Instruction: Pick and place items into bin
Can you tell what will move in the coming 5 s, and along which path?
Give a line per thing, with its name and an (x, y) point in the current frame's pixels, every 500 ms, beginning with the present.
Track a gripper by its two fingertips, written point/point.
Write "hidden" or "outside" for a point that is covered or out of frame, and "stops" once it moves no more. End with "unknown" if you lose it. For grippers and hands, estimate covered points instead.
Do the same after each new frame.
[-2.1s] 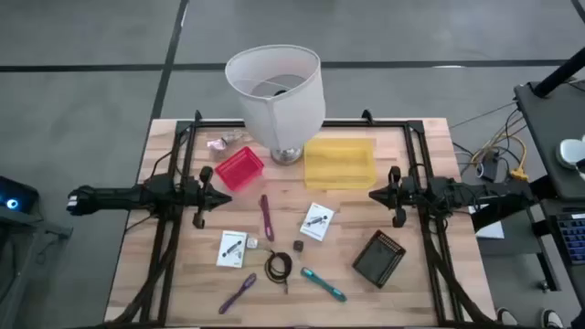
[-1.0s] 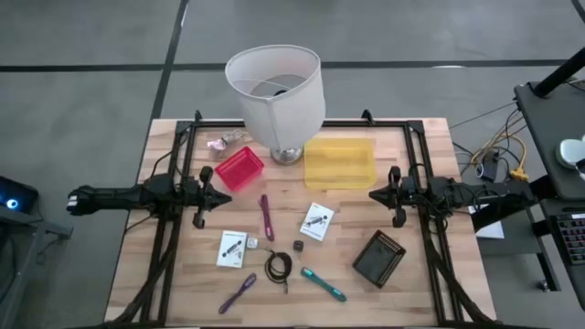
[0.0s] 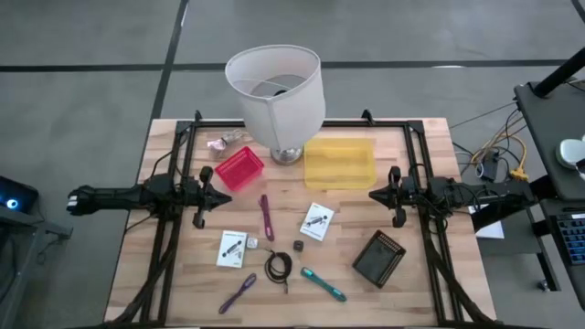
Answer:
left gripper: (231, 197)/(231, 199) (231, 197)/(231, 199) (231, 197)/(231, 199) (231, 197)/(231, 199) (230, 195)/(230, 197) (217, 181)/(218, 183) (207, 164)/(208, 167) (201, 155)/(203, 158) stops
right gripper: (369, 193)/(369, 195) (369, 193)/(369, 195) (369, 193)/(369, 195) (369, 193)/(369, 195) (377, 183)/(377, 184) (387, 175)/(387, 177) (379, 171)/(378, 177) (359, 164)/(357, 178) (335, 177)/(333, 195) (326, 196)/(333, 214) (318, 204)/(330, 223)

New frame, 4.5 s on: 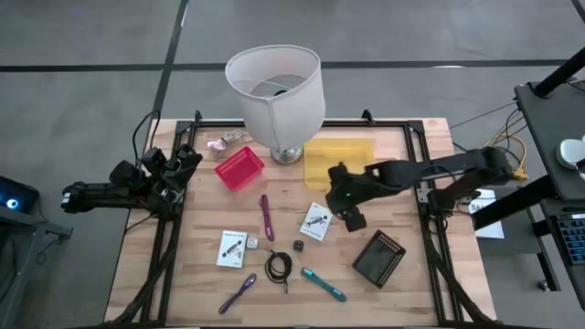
white product box: (316, 221) (316, 221) (316, 221) (316, 221) (316, 221) (317, 222) (326, 227) (342, 235) (357, 243) (364, 249) (368, 254)
right gripper: (326, 196)/(333, 214) (318, 204)/(330, 223) (312, 210)/(328, 229) (310, 212)/(328, 231) (308, 214)/(329, 231) (308, 216)/(328, 229) (317, 221)/(337, 233) (333, 230)/(352, 242) (349, 238)/(368, 250) (356, 243)/(375, 255) (361, 247)/(379, 260)

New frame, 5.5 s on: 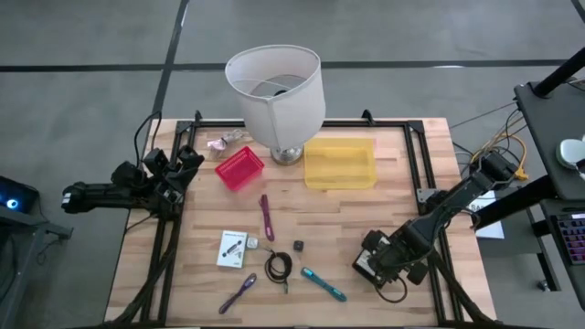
right gripper: (366, 251)/(384, 265) (366, 251)/(386, 266) (366, 249)/(387, 268) (364, 249)/(383, 268) (357, 247)/(373, 266) (326, 230)/(324, 243) (322, 253)/(325, 269) (325, 272)/(329, 290) (327, 279)/(330, 296) (330, 284)/(331, 296) (331, 288)/(332, 292)

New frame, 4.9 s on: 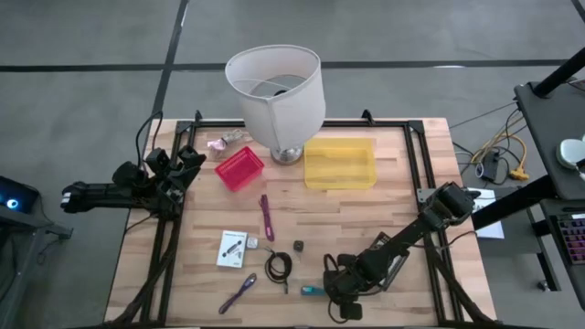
teal utensil: (327, 292) (324, 278) (324, 261) (325, 242) (326, 224) (326, 208) (325, 195) (323, 183) (320, 171) (327, 157) (341, 149)
left gripper: (204, 154)/(206, 157) (204, 154)/(206, 157) (204, 154)/(205, 157) (203, 154)/(205, 157) (203, 154)/(205, 156) (203, 154)/(205, 156) (203, 154)/(205, 156) (203, 154)/(205, 156) (203, 154)/(205, 156) (201, 143)/(204, 145) (200, 139)/(203, 141)
right gripper: (332, 290)/(333, 294) (328, 276)/(329, 281) (328, 259)/(328, 264) (330, 241)/(329, 246) (332, 224)/(330, 228) (332, 209)/(329, 213) (331, 196)/(328, 199) (328, 185)/(325, 188) (326, 175)/(322, 177) (332, 163)/(328, 165) (345, 155)/(341, 156)

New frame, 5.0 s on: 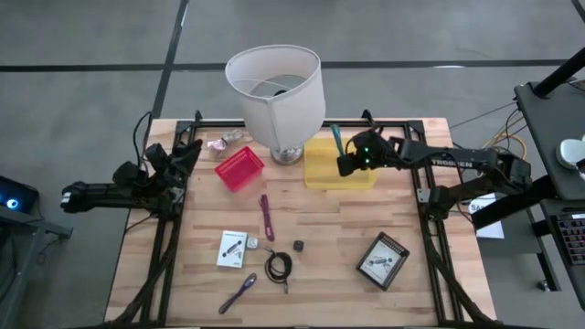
teal utensil: (341, 149) (346, 152) (352, 159) (356, 161) stops
right gripper: (345, 154)/(341, 156) (350, 156)/(346, 158) (356, 163)/(353, 165) (360, 164)/(356, 166) (362, 164)/(358, 165) (363, 164)/(359, 164) (365, 163)/(356, 165) (357, 161)/(345, 165) (342, 159)/(329, 163) (317, 186)/(318, 196) (317, 209)/(320, 222)

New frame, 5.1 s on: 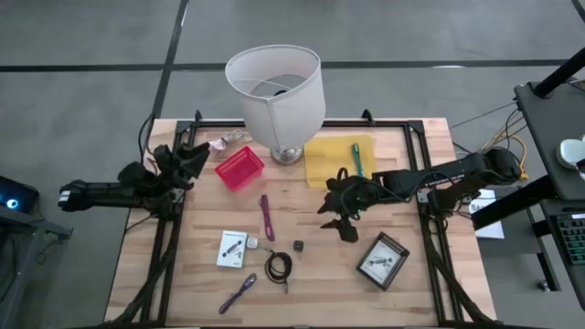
left gripper: (207, 143)/(210, 151) (210, 144)/(212, 152) (213, 145)/(214, 153) (215, 146)/(216, 154) (217, 147)/(218, 155) stops
right gripper: (317, 213)/(320, 228) (303, 225)/(309, 240) (290, 236)/(297, 252) (283, 243)/(296, 261) (279, 249)/(297, 271) (276, 255)/(293, 275) (277, 257)/(292, 274) (281, 261)/(290, 272) (283, 264)/(288, 270) (283, 264)/(287, 267) (279, 259)/(282, 262)

